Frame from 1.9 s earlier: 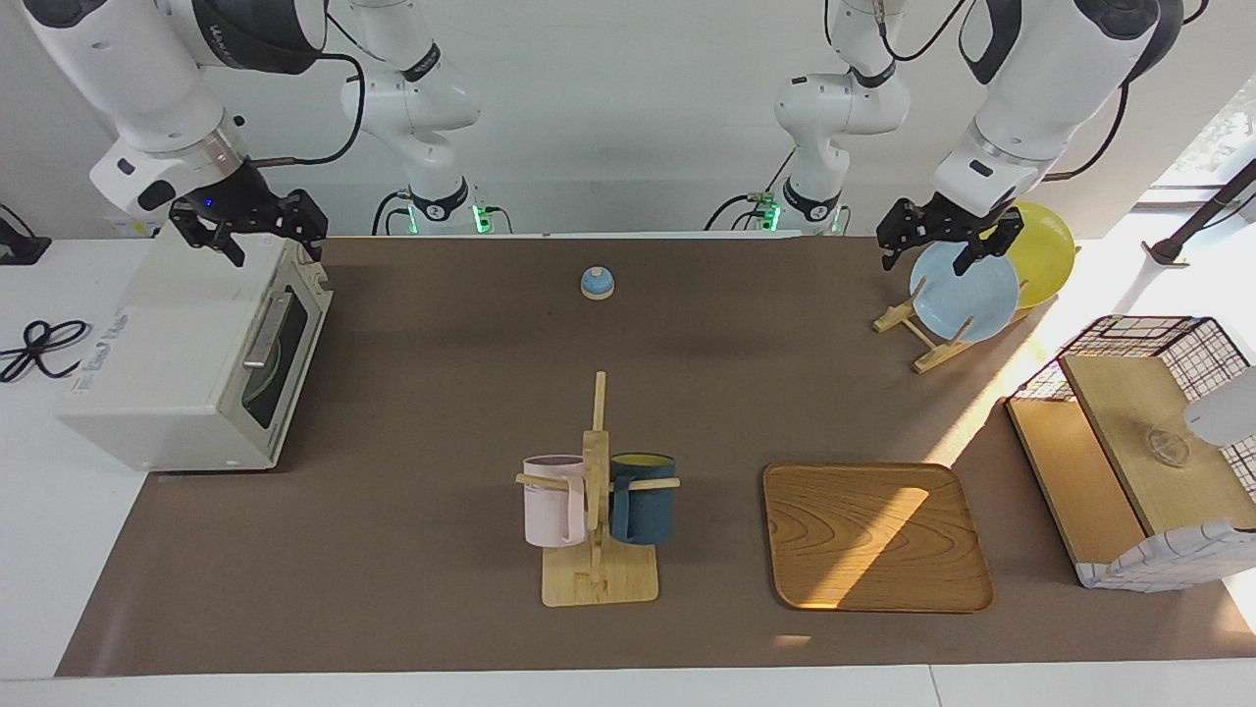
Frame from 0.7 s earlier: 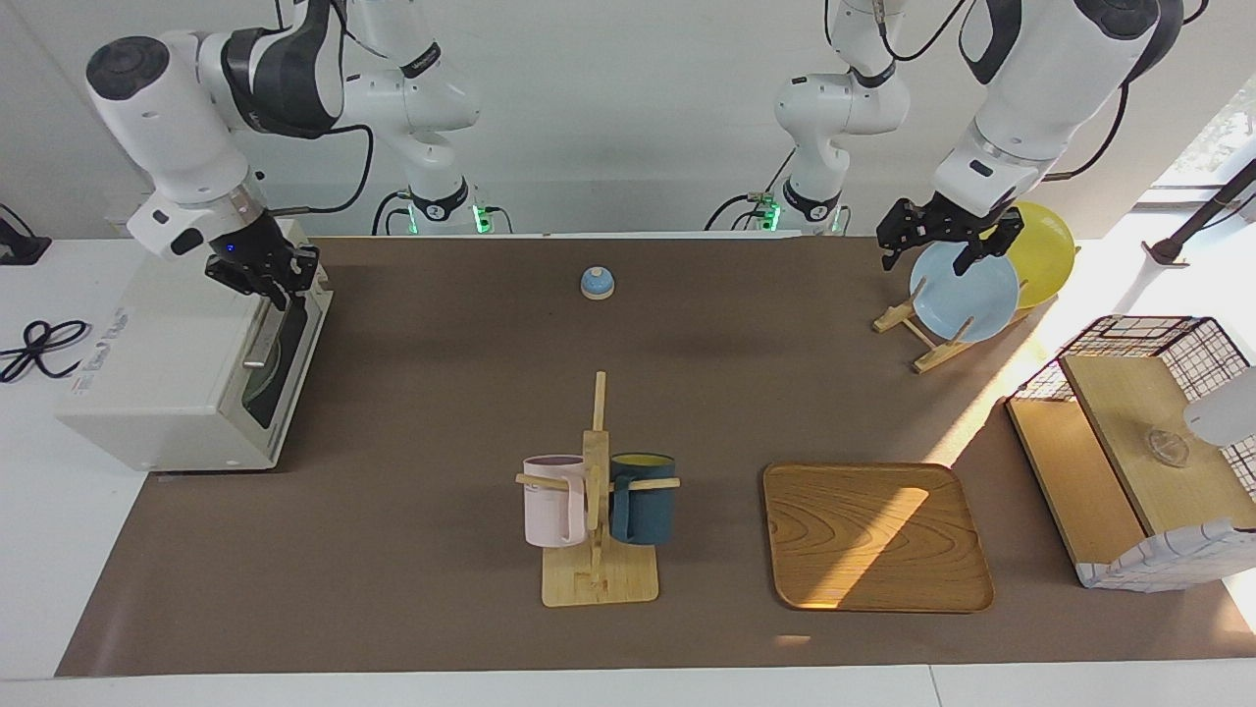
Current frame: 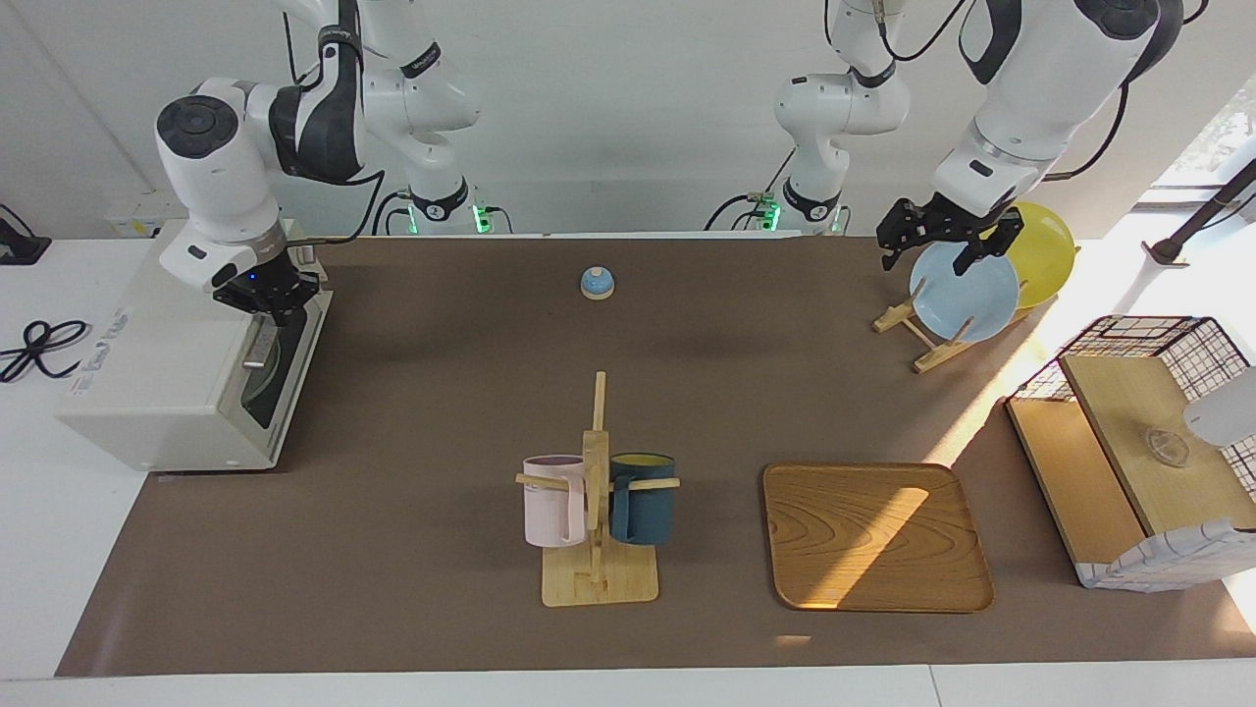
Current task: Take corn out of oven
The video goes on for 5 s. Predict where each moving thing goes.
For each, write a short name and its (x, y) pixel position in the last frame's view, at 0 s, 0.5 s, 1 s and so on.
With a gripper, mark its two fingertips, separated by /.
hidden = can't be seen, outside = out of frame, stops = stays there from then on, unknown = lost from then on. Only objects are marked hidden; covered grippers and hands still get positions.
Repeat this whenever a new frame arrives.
oven door with glass window: (275, 353) (275, 353) (278, 353) (288, 358) (308, 368) (329, 379) (343, 387) stops
light green plate: hidden hidden hidden (238, 371) (249, 372) (266, 373) (277, 373) (278, 373) (281, 374) (297, 375) (387, 376)
yellow corn cob: hidden hidden hidden (235, 359) (249, 360) (268, 361) (281, 361) (281, 362) (284, 363) (302, 365) (378, 372)
robot's right gripper: (280, 322)/(281, 322) (269, 320)/(270, 320) (268, 321)/(268, 321) (308, 329)/(308, 329) (386, 373)/(386, 373) (401, 391)/(402, 391) (429, 386)/(430, 386) (342, 354)/(360, 353) (324, 362)/(345, 360) (338, 363)/(341, 363) (444, 357)/(446, 356)

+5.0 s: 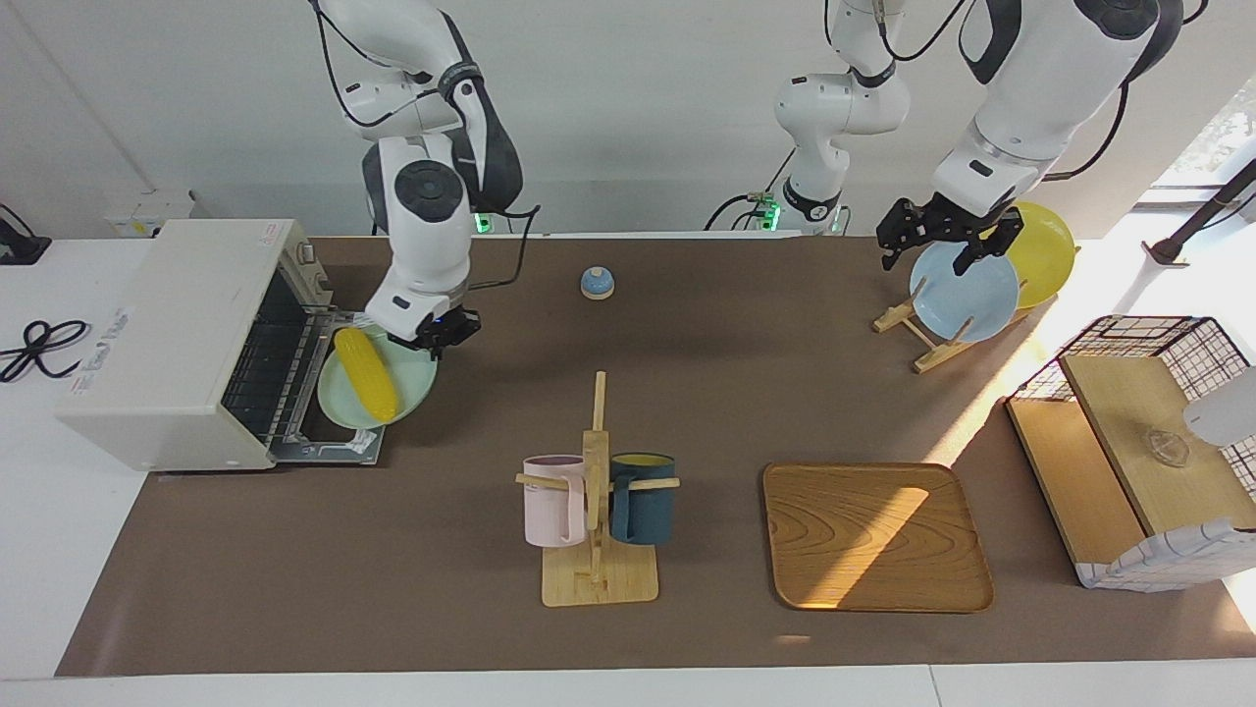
oven door with glass window: (343, 387) (343, 387) (343, 387) (343, 387) (343, 387) (343, 387) (343, 387) (337, 380) (304, 364) (294, 359) (294, 359)
light green plate: (375, 377) (508, 368) (542, 377) (567, 385) stops
yellow corn cob: (365, 373) (506, 364) (545, 374) (573, 381) (569, 381) (568, 381) (566, 381) (565, 381) (564, 383) (571, 377) (759, 415)
robot's left gripper: (891, 266)/(957, 269) (891, 265)/(957, 269) (891, 266)/(957, 269) (890, 269)/(955, 270) (784, 282)/(846, 289) (714, 295)/(774, 302) (566, 332)/(620, 340) (534, 371)/(585, 377) (536, 388)/(579, 391) (561, 379)/(591, 380) (747, 417)/(780, 415)
robot's right gripper: (433, 357)/(434, 357) (566, 364)/(568, 365) (618, 383)/(619, 383) (606, 388)/(614, 390) (505, 385)/(505, 385) (420, 391)/(421, 391) (402, 387)/(403, 387) (391, 376)/(391, 377) (311, 335)/(311, 335) (275, 299)/(275, 299) (316, 323)/(317, 323)

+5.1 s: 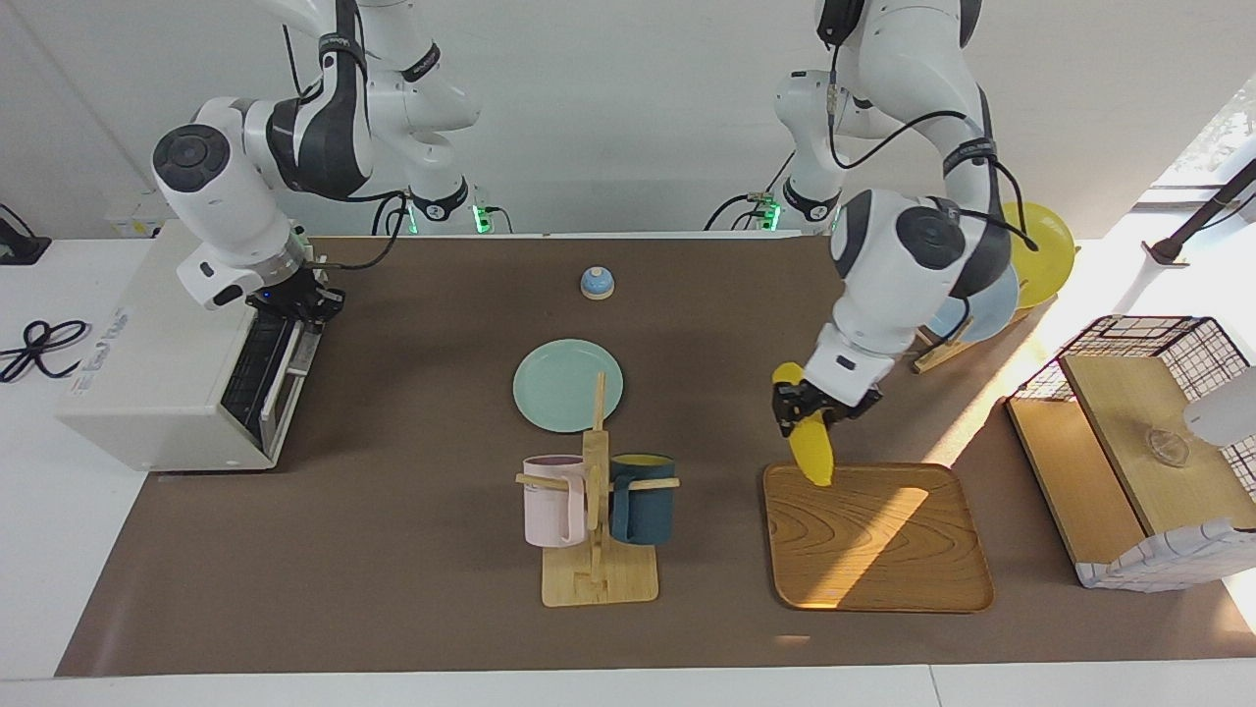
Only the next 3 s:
yellow corn cob: (803, 424) (870, 528) (875, 551) stops
robot's left gripper: (786, 433)/(819, 431) (864, 541)/(896, 538) (864, 555)/(901, 555) (872, 536)/(930, 535) (920, 403)/(986, 402) (928, 286)/(995, 284) (906, 268)/(968, 266)
robot's right gripper: (317, 327)/(317, 328) (294, 322)/(294, 323) (269, 282)/(271, 282) (244, 250)/(301, 250) (246, 255)/(319, 251) stops

